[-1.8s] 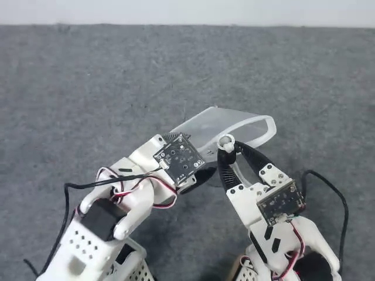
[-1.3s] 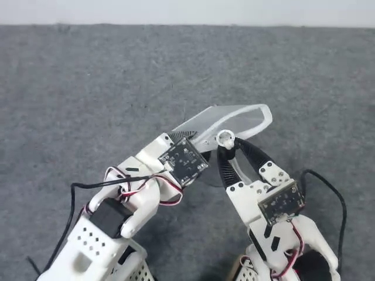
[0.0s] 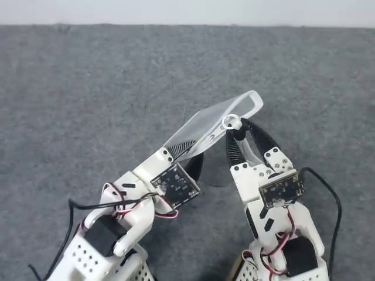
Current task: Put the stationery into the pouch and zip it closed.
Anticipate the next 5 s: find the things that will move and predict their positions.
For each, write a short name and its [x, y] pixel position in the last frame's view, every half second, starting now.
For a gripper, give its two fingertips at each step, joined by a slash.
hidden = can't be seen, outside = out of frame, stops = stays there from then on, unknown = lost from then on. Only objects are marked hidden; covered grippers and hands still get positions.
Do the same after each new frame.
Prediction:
translucent mesh zipper pouch: [211, 126] [210, 126] [210, 126] [211, 126] [213, 126] [213, 126] [177, 103] [157, 93] [161, 103] [187, 162] [187, 162]
left gripper: [197, 141]/[203, 146] [199, 141]/[203, 147] [199, 142]/[203, 148] [199, 143]/[203, 148] [200, 143]/[204, 148] [200, 143]/[204, 148] [161, 122]/[170, 125] [139, 108]/[157, 111] [141, 104]/[178, 109] [128, 97]/[162, 95] [111, 89]/[127, 85]
right gripper: [229, 125]/[241, 118] [239, 119]/[251, 113] [250, 110]/[263, 104] [261, 101]/[275, 95] [270, 92]/[285, 88] [271, 92]/[285, 88] [269, 100]/[292, 99] [268, 104]/[296, 106] [268, 104]/[296, 106] [268, 104]/[296, 106] [268, 105]/[293, 106]

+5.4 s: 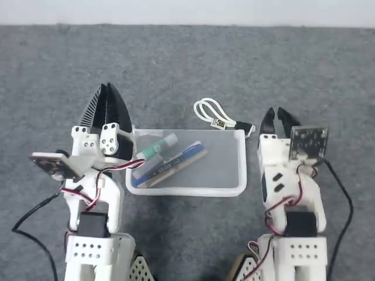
left gripper: [103, 83]/[109, 82] [97, 82]/[104, 81] [98, 97]/[103, 96] [98, 112]/[103, 112] [105, 136]/[109, 135] [109, 161]/[113, 160] [103, 181]/[107, 180] [105, 181]/[110, 180] stops
right gripper: [271, 107]/[279, 107] [276, 105]/[280, 105] [274, 124]/[278, 124] [271, 142]/[276, 142] [265, 164]/[269, 164] [260, 179]/[264, 179] [259, 192]/[263, 191] stops

